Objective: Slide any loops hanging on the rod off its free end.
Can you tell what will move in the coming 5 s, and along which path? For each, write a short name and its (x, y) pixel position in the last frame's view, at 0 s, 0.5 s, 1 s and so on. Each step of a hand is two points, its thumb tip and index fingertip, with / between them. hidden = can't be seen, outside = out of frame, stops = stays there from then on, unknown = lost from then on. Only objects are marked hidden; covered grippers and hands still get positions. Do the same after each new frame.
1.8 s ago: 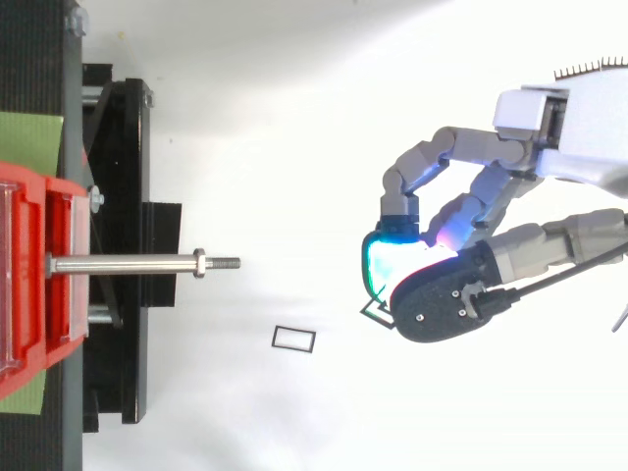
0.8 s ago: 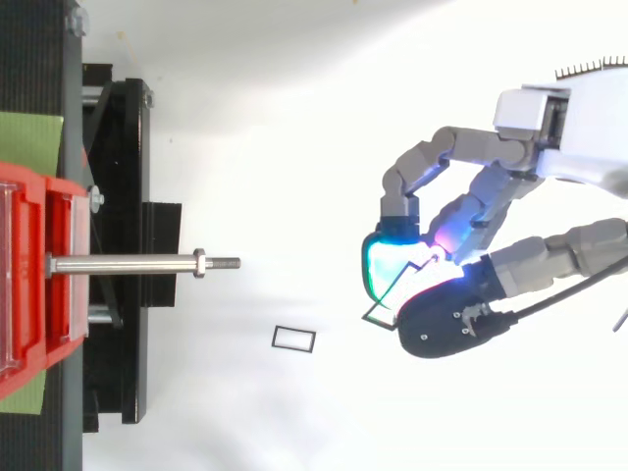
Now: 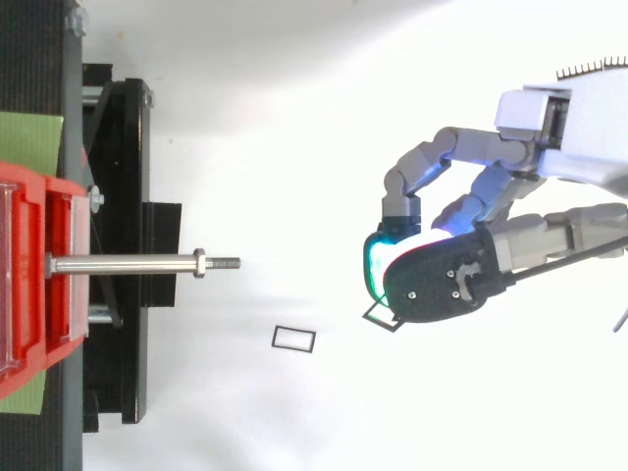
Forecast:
black rectangular loop: (401, 295) (400, 296) (402, 298) (404, 300) (404, 301) (406, 304) (405, 307) (389, 309) (378, 309) stops
black rectangular loop: (420, 282) (419, 287) (421, 290) (422, 292) (422, 292) (423, 294) (421, 296) (406, 292) (395, 290) (400, 293) (396, 296)
robot hand with glowing fingertips: (389, 290)/(385, 297) (394, 307)/(386, 298) (397, 314)/(387, 300) (398, 317)/(388, 301) (395, 315)/(388, 302) (393, 316)/(389, 304) (394, 322)/(386, 307) (382, 336)/(367, 303) (375, 349)/(355, 300) (384, 352)/(363, 305) (381, 353)/(359, 308)

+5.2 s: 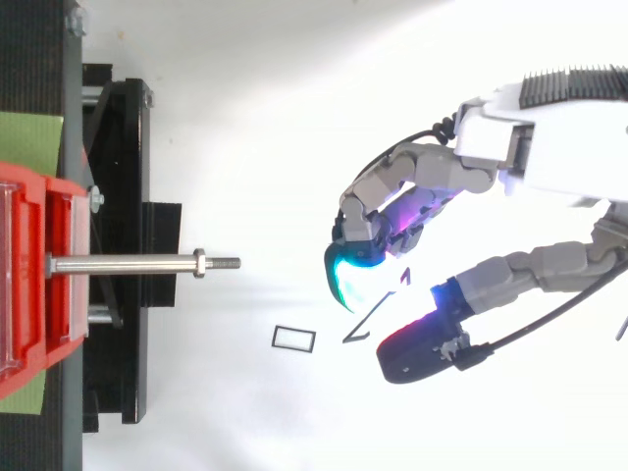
black rectangular loop: (378, 314) (361, 308) (363, 313) (367, 310) (385, 313) (467, 309) (484, 320) (442, 343) (426, 355) stops
black rectangular loop: (394, 297) (373, 295) (337, 304) (330, 305) stops
robot hand with glowing fingertips: (380, 352)/(356, 309) (360, 340)/(343, 307) (359, 335)/(343, 305) (358, 332)/(347, 307) (370, 326)/(360, 306) (452, 316)/(442, 303) (470, 320)/(456, 315) (437, 344)/(407, 338) (425, 358)/(387, 348) stops

